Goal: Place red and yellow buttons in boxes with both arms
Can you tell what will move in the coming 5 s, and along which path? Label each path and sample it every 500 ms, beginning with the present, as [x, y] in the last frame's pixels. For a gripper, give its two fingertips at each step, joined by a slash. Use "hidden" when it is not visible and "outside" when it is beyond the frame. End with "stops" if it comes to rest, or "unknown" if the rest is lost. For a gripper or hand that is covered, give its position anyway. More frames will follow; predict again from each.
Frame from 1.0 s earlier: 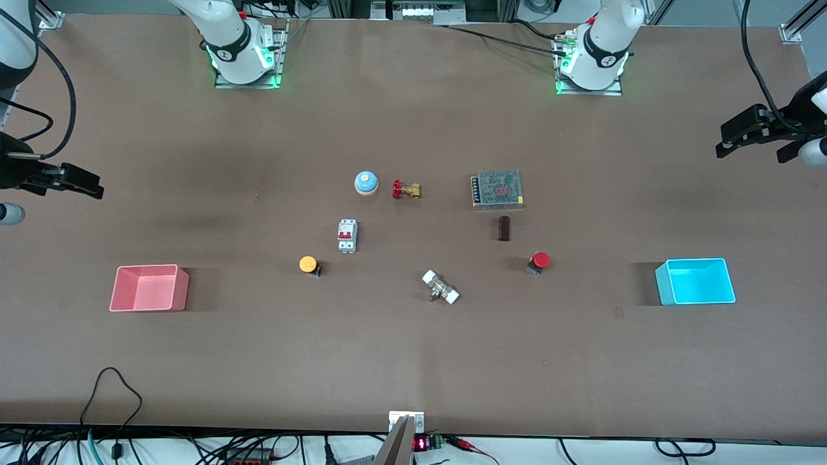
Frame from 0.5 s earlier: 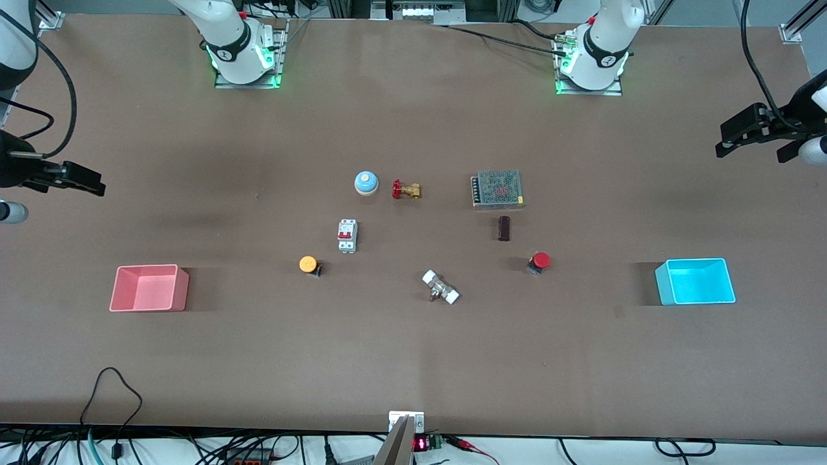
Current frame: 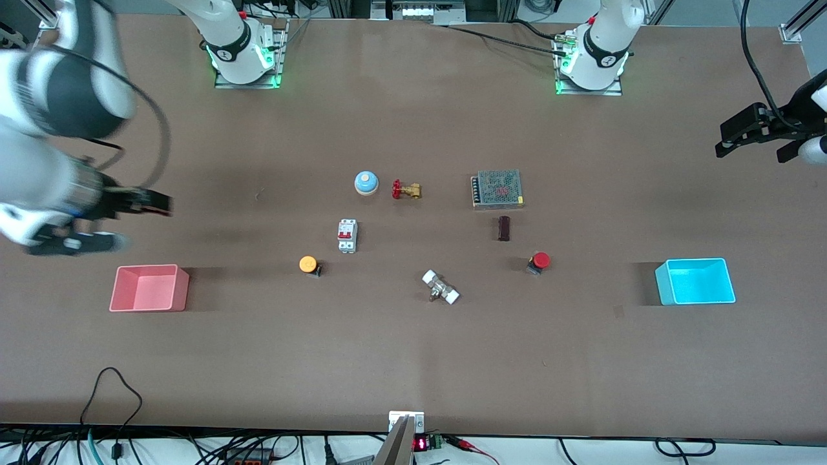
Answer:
yellow push button: [310, 266] [310, 266] [310, 266] [310, 266] [310, 266] [310, 266] [310, 266] [295, 271] [231, 281] [158, 287] [144, 285]
red push button: [538, 264] [538, 264] [538, 264] [538, 264] [538, 264] [538, 264] [534, 264] [536, 265] [569, 275] [631, 285] [675, 282]
robot's left gripper: [718, 153]/[775, 158] [709, 163]/[764, 168] [678, 189]/[726, 194] [622, 227]/[662, 230] [554, 260]/[591, 256] [524, 264]/[559, 257] [524, 262]/[553, 257] [530, 262]/[545, 259] [561, 278]/[577, 274] [626, 286]/[642, 284] [685, 280]/[702, 281]
robot's right gripper: [121, 215]/[169, 213] [208, 243]/[249, 240] [261, 264]/[299, 262] [281, 264]/[317, 260] [287, 271]/[321, 268] [292, 269]/[323, 268] [299, 269]/[320, 268] [296, 272]/[311, 272] [215, 283]/[232, 286] [140, 285]/[157, 288] [133, 283]/[150, 284]

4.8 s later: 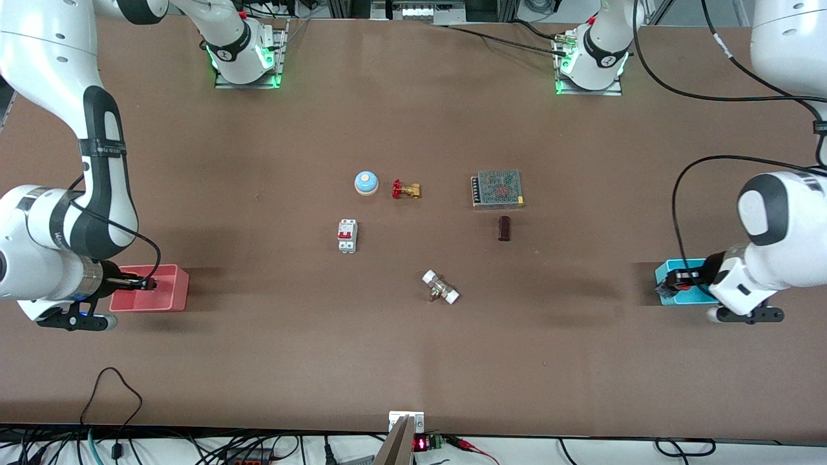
red push button: [672, 284] [683, 277] [690, 272] stops
robot's left gripper: [667, 283]/[684, 283] [698, 275]/[714, 276] [689, 270]/[705, 272] [684, 275]/[709, 278] [673, 294]/[712, 296] [664, 292]/[706, 291] [696, 250]/[744, 248] [708, 210]/[759, 207] [724, 185]/[778, 184] [727, 175]/[782, 174] [724, 173]/[779, 173]
robot's right gripper: [132, 283]/[149, 285] [136, 285]/[152, 286] [138, 287]/[154, 288] [142, 287]/[159, 287] [131, 288]/[166, 291] [102, 282]/[141, 285] [74, 238]/[117, 240] [33, 183]/[81, 185] [49, 180]/[97, 181] [31, 173]/[85, 174] [38, 158]/[89, 160]

